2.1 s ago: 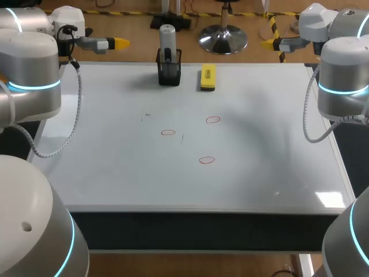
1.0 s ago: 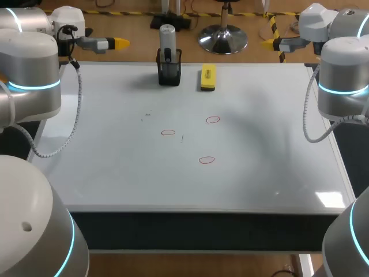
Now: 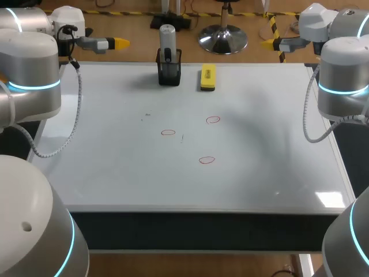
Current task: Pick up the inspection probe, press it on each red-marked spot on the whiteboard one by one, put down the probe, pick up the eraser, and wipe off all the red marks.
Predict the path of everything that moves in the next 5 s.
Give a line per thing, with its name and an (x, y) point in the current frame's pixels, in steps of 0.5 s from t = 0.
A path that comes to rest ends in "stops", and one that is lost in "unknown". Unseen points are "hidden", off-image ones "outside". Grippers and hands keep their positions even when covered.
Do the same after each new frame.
robot's left gripper: (108, 36) (108, 36) (112, 35) (126, 37) (142, 38) (158, 38) (169, 39) (176, 38) (180, 39) (178, 40) (177, 40)

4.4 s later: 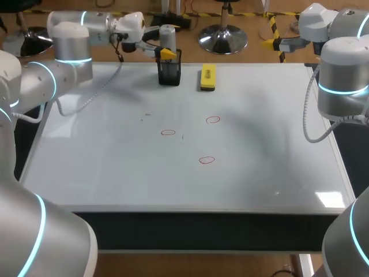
gray inspection probe: (168, 53) (169, 52) (169, 51) (169, 45) (168, 32) (164, 21) (151, 22) (132, 35) (120, 48) (115, 57) (111, 64)
robot's left gripper: (179, 40) (177, 40) (177, 39) (177, 32) (177, 19) (172, 6) (159, 6) (139, 20) (127, 35) (122, 44) (118, 52)

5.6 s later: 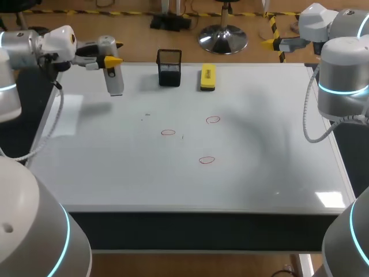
robot's right gripper: (279, 31) (279, 31) (271, 30) (244, 33) (237, 44) (228, 53) (222, 61) (221, 61) (218, 65) (216, 69) (213, 71)

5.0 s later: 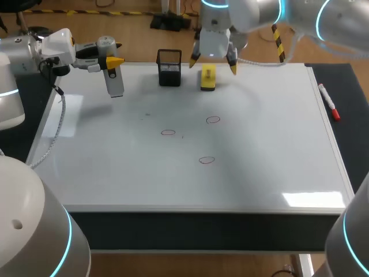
yellow whiteboard eraser: (208, 77) (208, 77) (208, 77) (209, 73) (210, 62) (221, 51) (245, 51) (269, 55) (282, 61) (286, 67) (286, 67)
robot's right gripper: (213, 71) (210, 73) (211, 75) (210, 72) (212, 61) (225, 48) (251, 49) (277, 53) (290, 60) (293, 67) (293, 67)

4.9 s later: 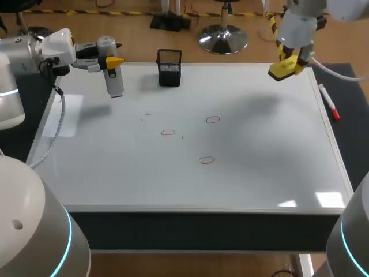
gray inspection probe: (110, 66) (110, 66) (111, 66) (130, 76) (149, 86) (163, 97) (167, 105) (167, 106) (167, 106) (167, 106) (162, 99)
robot's left gripper: (117, 51) (117, 51) (118, 51) (132, 59) (160, 71) (172, 85) (176, 92) (177, 93) (176, 93) (176, 94) (175, 89)

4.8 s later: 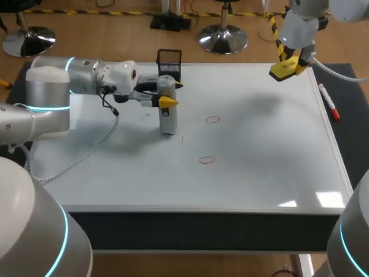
gray inspection probe: (167, 104) (155, 92) (139, 80) (120, 70) (111, 67) stops
yellow whiteboard eraser: (287, 68) (287, 68) (287, 68) (287, 68) (287, 68) (286, 68) (269, 72) (240, 85) (209, 102) (178, 119) (162, 129)
robot's left gripper: (176, 92) (170, 82) (146, 63) (126, 54) (117, 52) stops
robot's right gripper: (293, 67) (293, 67) (293, 67) (293, 67) (293, 67) (293, 67) (277, 68) (237, 85) (199, 102) (172, 116) (161, 127)

